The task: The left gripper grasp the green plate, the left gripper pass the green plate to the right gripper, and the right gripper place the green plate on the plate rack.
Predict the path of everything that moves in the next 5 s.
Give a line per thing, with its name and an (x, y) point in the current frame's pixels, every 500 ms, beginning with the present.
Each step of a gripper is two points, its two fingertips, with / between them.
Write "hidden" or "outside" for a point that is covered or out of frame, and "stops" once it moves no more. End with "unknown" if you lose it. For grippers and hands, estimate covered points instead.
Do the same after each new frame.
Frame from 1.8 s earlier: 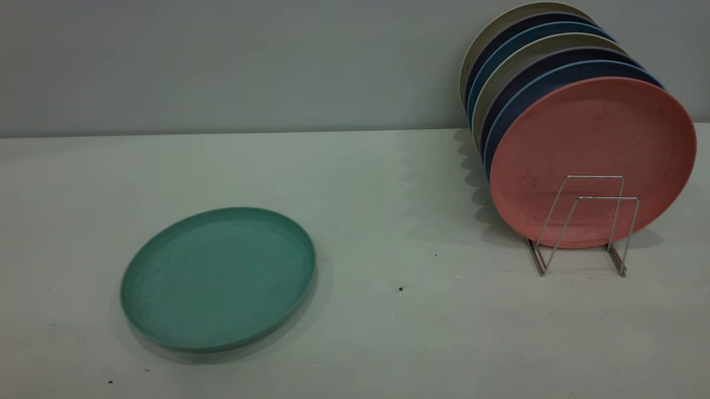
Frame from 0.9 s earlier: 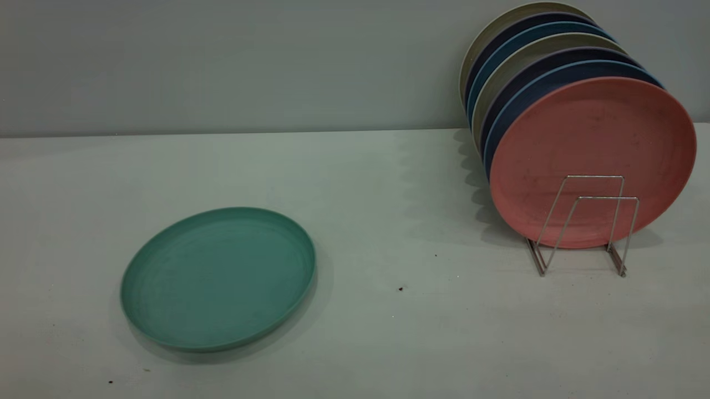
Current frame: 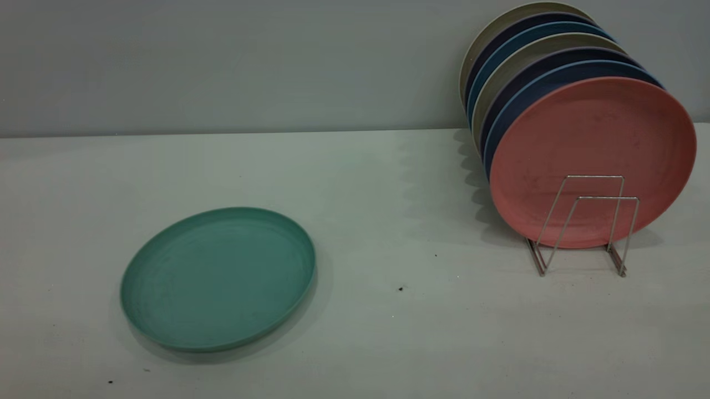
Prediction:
green plate: (219, 278) (219, 278) (219, 278) (219, 278) (219, 278) (219, 278) (224, 279) (246, 264) (280, 238) (312, 224) (345, 210)
robot's left gripper: outside outside outside outside/(33, 224) (62, 256)/(111, 247) (114, 287)/(158, 275) (139, 297)/(158, 290) (157, 279)/(158, 278) (215, 220)/(215, 220) (230, 209)/(231, 209) (268, 200)/(269, 200)
robot's right gripper: outside outside outside (491, 212)/(534, 212) (409, 220)/(452, 224) (408, 216)/(451, 220) (409, 214)/(452, 218) (465, 179)/(505, 192) (441, 154)/(471, 178) (420, 181)/(446, 208) (411, 176)/(436, 203)

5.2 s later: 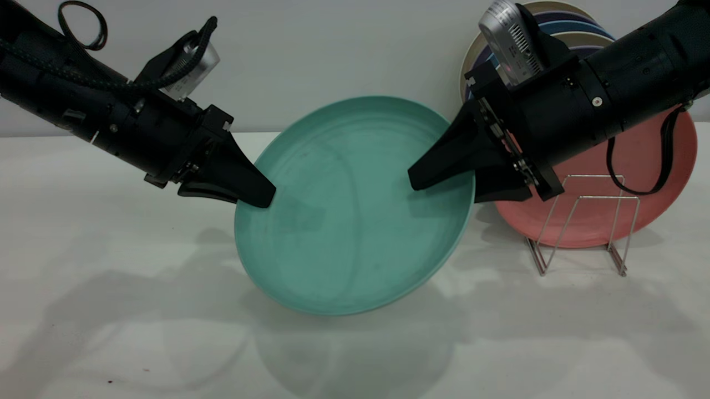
green plate: (355, 205) (351, 197) (362, 208) (390, 190) (526, 95) (612, 77) (610, 103) (609, 112) (608, 137) (607, 161) (607, 182)
robot's left gripper: (269, 199)/(270, 199) (264, 202)/(285, 189) (248, 190)/(274, 178) (220, 100)/(241, 92) (203, 92)/(224, 85) (203, 91)/(225, 84) (203, 91)/(226, 82) (203, 91)/(226, 82) (203, 91)/(226, 82) outside outside
robot's right gripper: (414, 180)/(433, 200) (426, 193)/(431, 198) (437, 206)/(441, 209) (461, 162)/(464, 162) (595, 34)/(597, 28) (683, 18)/(685, 12) (670, 60)/(671, 54) (668, 63)/(671, 52) (648, 77)/(653, 51) outside outside

